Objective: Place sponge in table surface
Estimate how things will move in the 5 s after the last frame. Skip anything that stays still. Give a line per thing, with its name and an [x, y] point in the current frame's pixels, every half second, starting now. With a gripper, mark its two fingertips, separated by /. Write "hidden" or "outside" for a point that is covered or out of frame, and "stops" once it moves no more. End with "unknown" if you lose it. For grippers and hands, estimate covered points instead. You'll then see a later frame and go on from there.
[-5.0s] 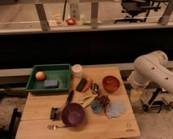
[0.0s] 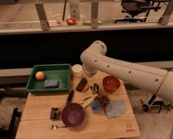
robot's right gripper: [90, 83]/[83, 66] [88, 81]/[81, 65] [85, 80]/[78, 64] [82, 80]/[76, 64] [78, 80]/[73, 64] [75, 80]/[70, 64] [72, 80]/[68, 64] [70, 80]/[66, 64] [68, 80]/[64, 65] [67, 80]/[63, 65] [66, 80]/[61, 65]

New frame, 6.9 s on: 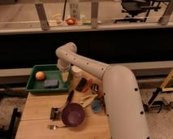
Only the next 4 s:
robot's right gripper: [65, 79]/[58, 66] [63, 79]/[56, 66] [59, 81]/[52, 68] [56, 83]/[50, 70] [53, 86]/[47, 74] [52, 88]/[47, 76] [53, 89]/[48, 77] [54, 89]/[50, 79] [53, 85]/[51, 81]

